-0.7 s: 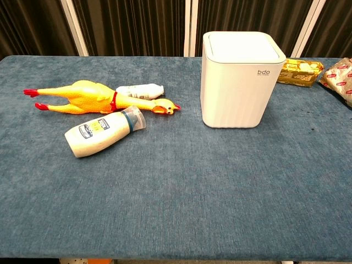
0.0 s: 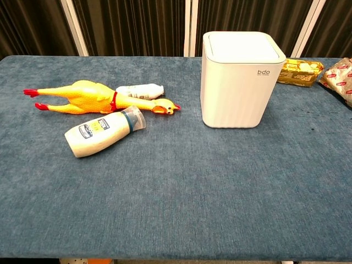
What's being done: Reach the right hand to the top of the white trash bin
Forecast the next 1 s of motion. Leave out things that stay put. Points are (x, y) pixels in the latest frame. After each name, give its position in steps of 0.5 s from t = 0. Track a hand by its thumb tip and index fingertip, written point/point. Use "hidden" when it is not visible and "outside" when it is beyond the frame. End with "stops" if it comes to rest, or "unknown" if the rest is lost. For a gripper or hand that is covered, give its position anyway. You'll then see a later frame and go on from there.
right robot hand: outside (261, 68)/(240, 41) (254, 73)/(232, 49)

